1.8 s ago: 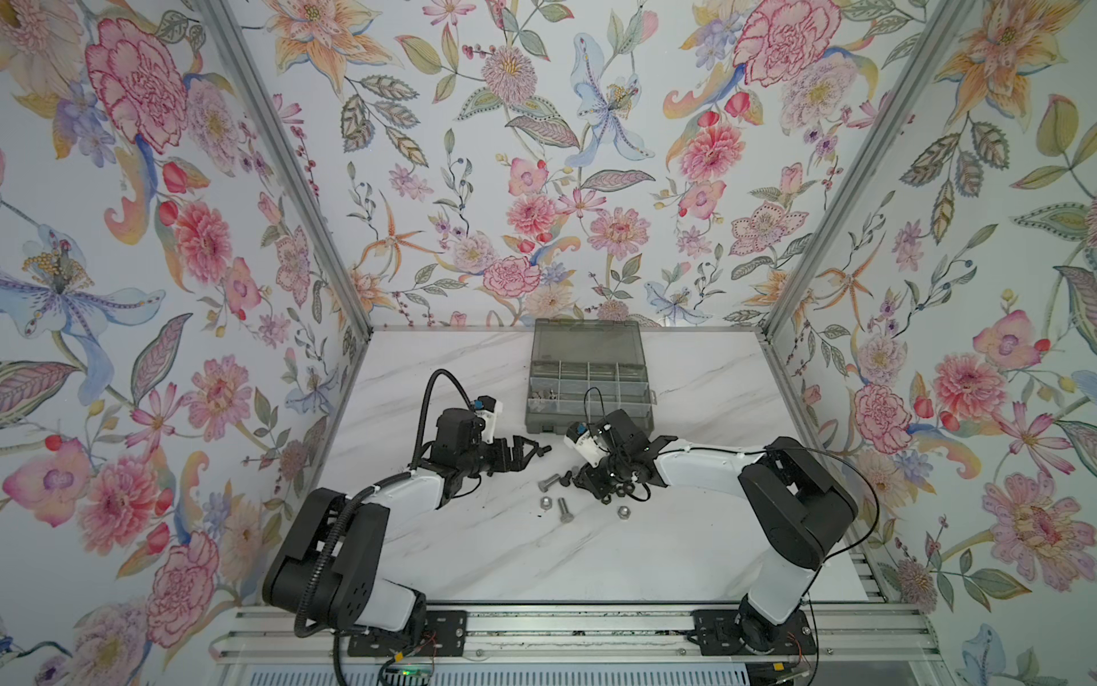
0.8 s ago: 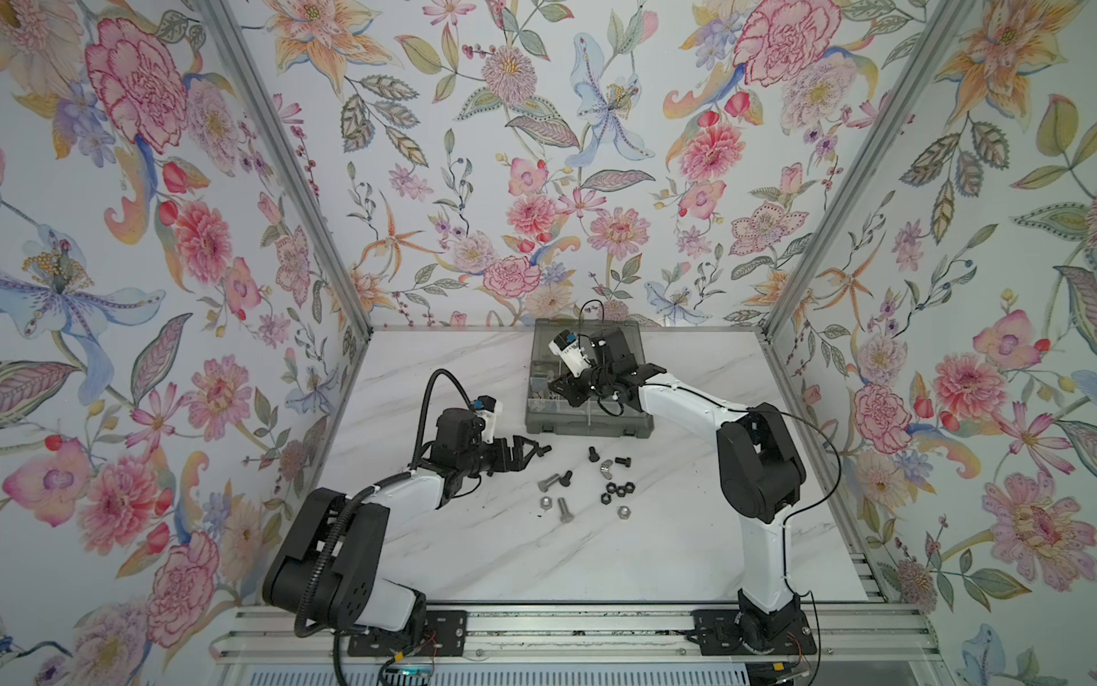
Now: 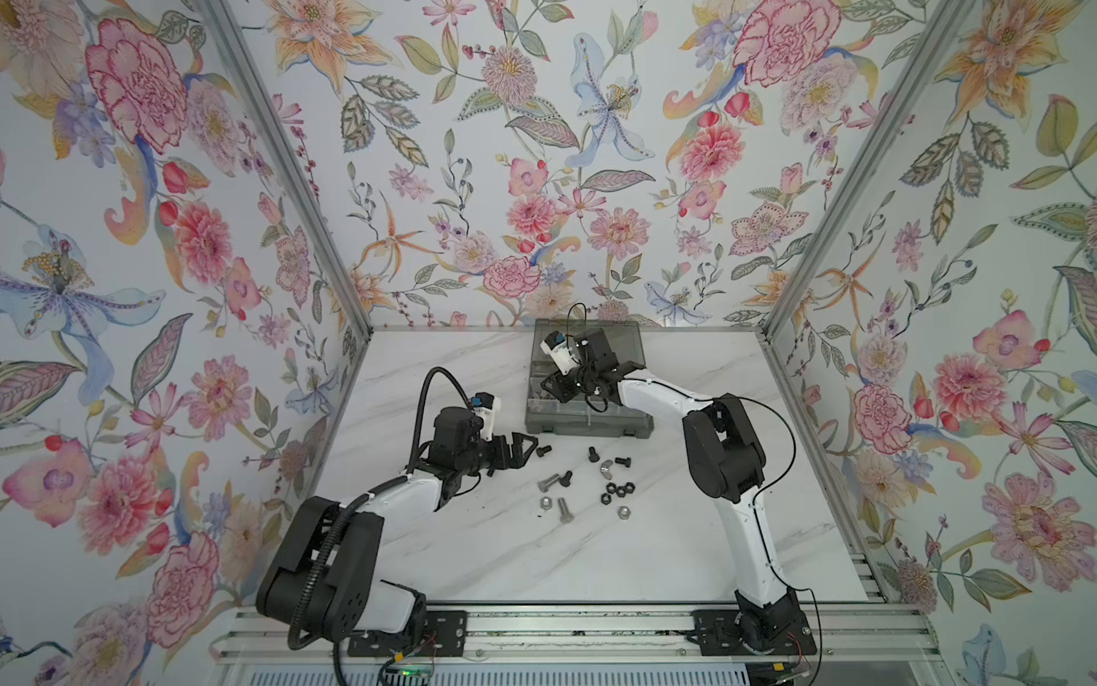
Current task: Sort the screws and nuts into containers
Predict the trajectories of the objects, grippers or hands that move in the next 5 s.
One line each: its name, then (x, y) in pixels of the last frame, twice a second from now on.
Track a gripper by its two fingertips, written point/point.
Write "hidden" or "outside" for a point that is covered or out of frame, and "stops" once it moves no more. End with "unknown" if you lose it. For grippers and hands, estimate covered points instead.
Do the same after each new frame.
left gripper: (538, 441)/(523, 465) (542, 442)/(526, 468) (557, 444)/(542, 470) (584, 449)/(569, 475) (613, 457)/(599, 480) (629, 460)/(615, 487) (622, 461)/(613, 484) (620, 461)/(612, 482) stops
right gripper: (543, 384)/(548, 393) (545, 393)/(559, 408) (579, 408)/(598, 425) (609, 453)/(631, 473) (625, 475)/(651, 500) (638, 482)/(662, 511) stops

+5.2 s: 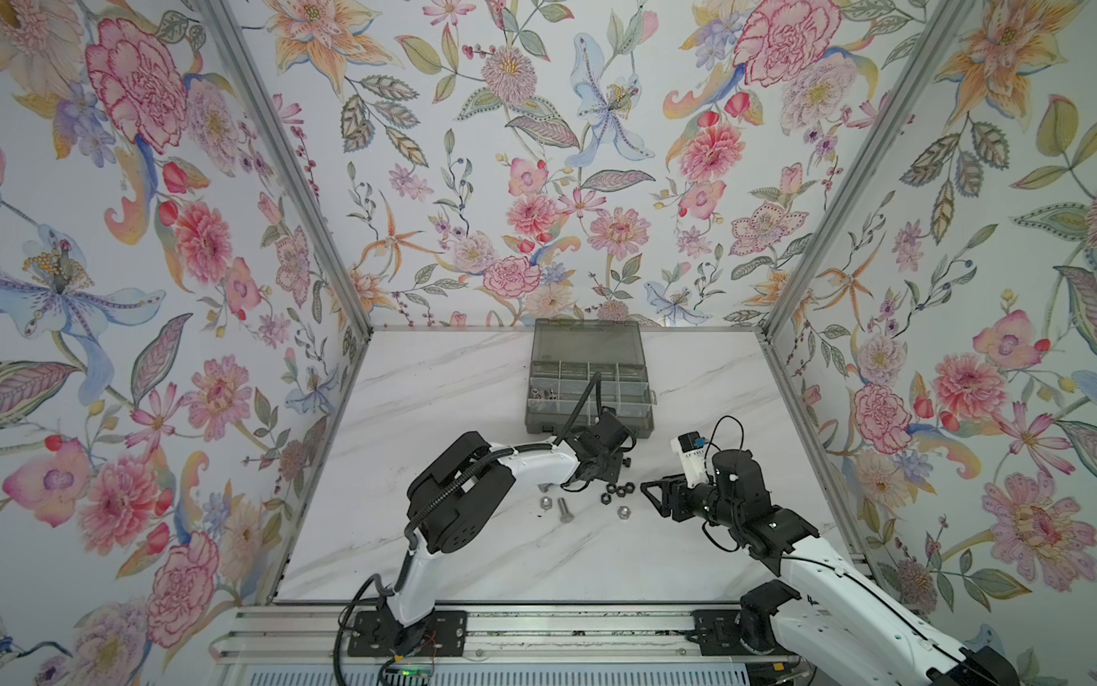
left gripper: (614, 466)/(609, 475) (612, 468)/(607, 477) (583, 430)/(578, 437) (556, 401)/(549, 406) (552, 399)/(545, 404) (551, 394)/(543, 400) (555, 392)/(543, 403) (557, 377)/(546, 399) (552, 400)/(543, 425) (548, 415)/(540, 440) (546, 427)/(539, 451)
right gripper: (641, 485)/(663, 516) (641, 485)/(663, 516) (641, 485)/(663, 516) (639, 485)/(661, 514) (636, 485)/(658, 514) (634, 486)/(656, 514) (633, 487)/(655, 514) (631, 487)/(653, 516) (628, 482)/(649, 509) (625, 478)/(645, 506) (623, 476)/(642, 503)

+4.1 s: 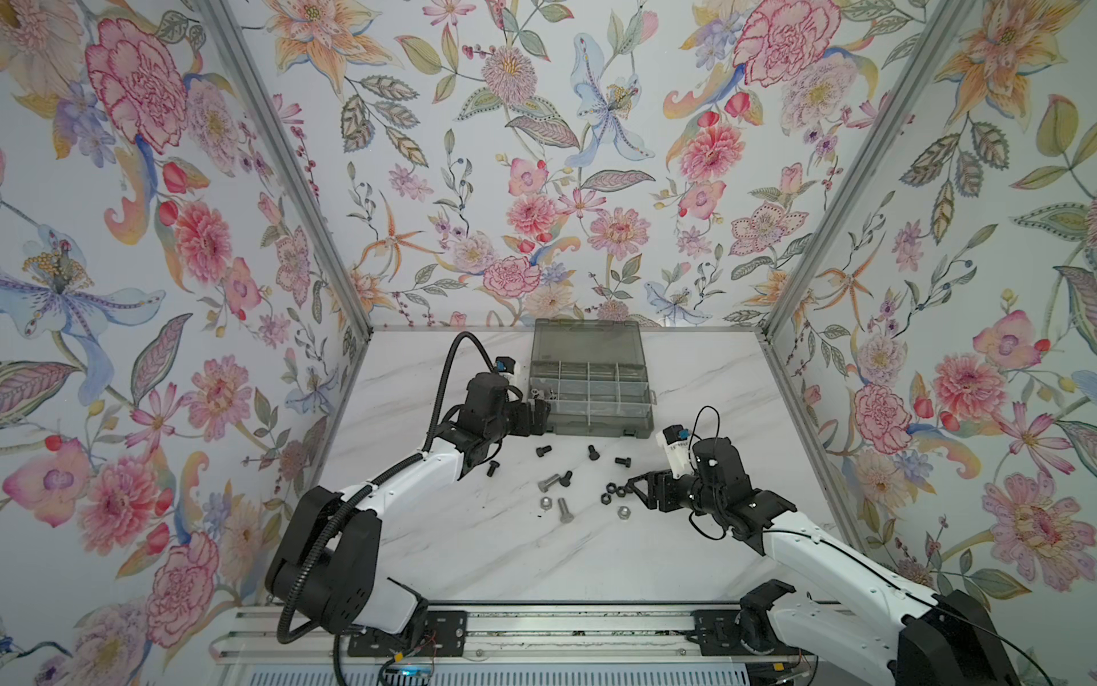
left gripper: (550, 406)/(542, 432) (548, 418)/(540, 442) (545, 429)/(538, 453) stops
right gripper: (627, 480)/(648, 508) (625, 478)/(644, 505) (622, 475)/(641, 502) (624, 476)/(640, 501) (624, 478)/(636, 502) stops

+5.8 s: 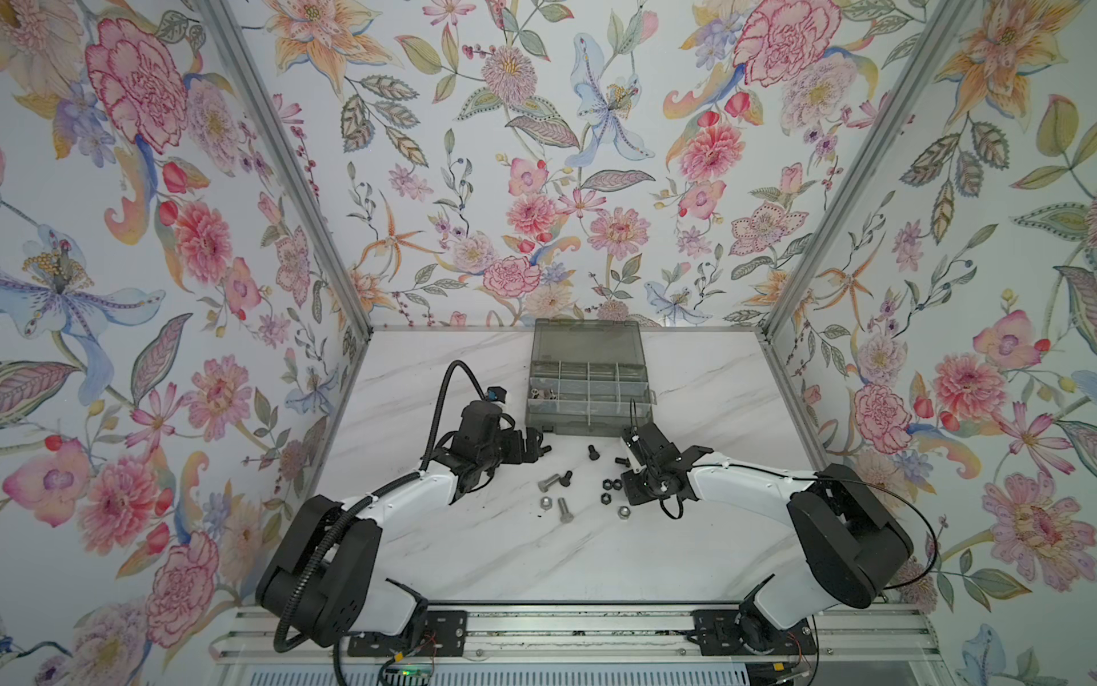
right gripper: (624, 484)/(629, 499) (611, 445)/(617, 460) (599, 407)/(606, 421) (574, 379)/(581, 391) (572, 384)/(579, 398) (576, 394)/(584, 409) (601, 427)/(614, 444) (606, 452)/(617, 472) (611, 477)/(620, 499) stops

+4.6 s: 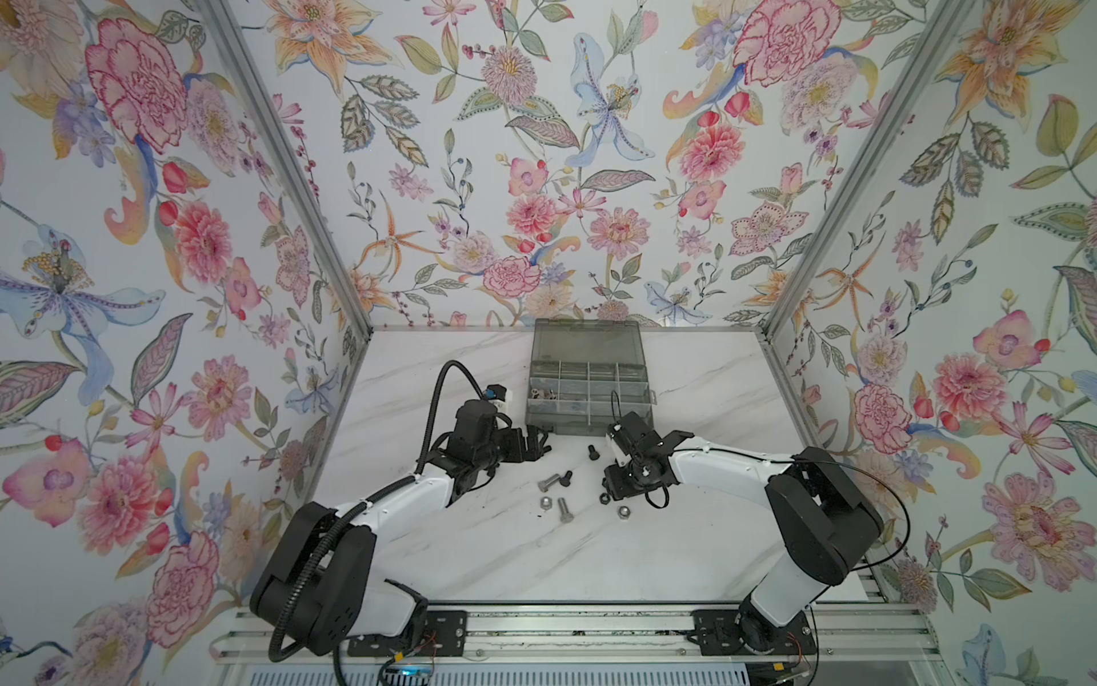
right gripper: (607, 475)/(615, 497) (610, 478)/(615, 494) (610, 476)/(615, 491) (606, 437)/(613, 451) (587, 395)/(593, 407) (576, 385)/(580, 397) (571, 386)/(578, 399) (582, 394)/(591, 409) (595, 441)/(607, 458) (602, 465)/(610, 484) (598, 472)/(605, 490)

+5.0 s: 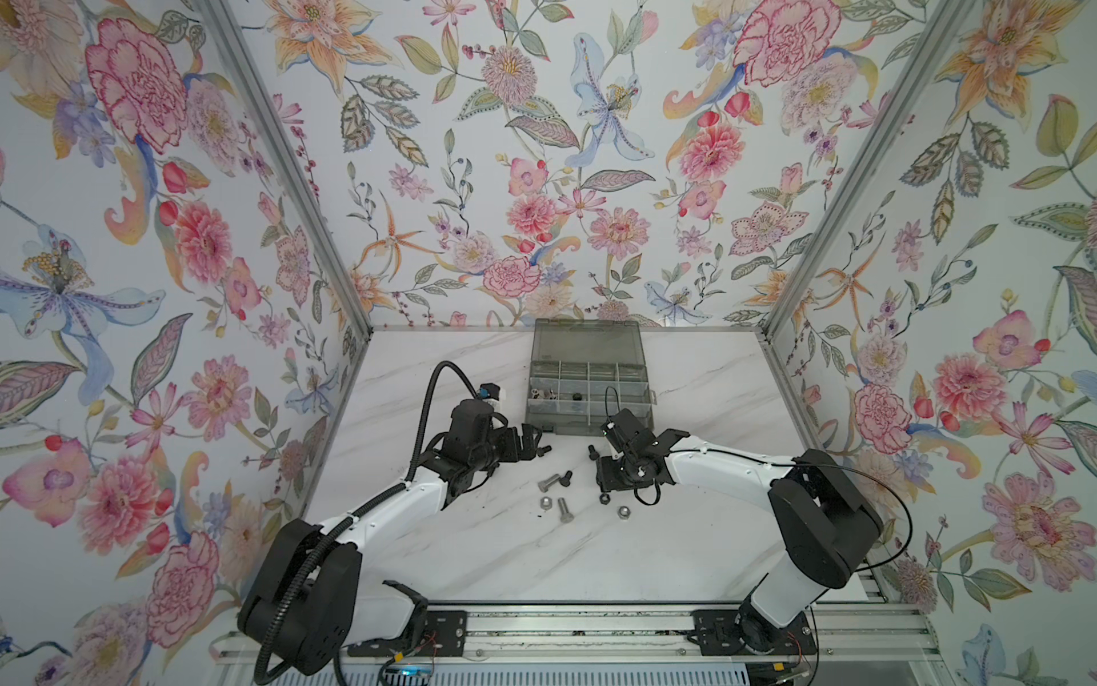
right gripper: (598, 472)/(605, 490) (598, 474)/(605, 492) (597, 475)/(602, 488) (595, 473)/(600, 486) (587, 434)/(592, 448) (575, 400)/(580, 412) (571, 392)/(576, 405) (573, 392)/(581, 409) (583, 429)/(593, 446) (593, 475)/(607, 490) (593, 489)/(605, 506)

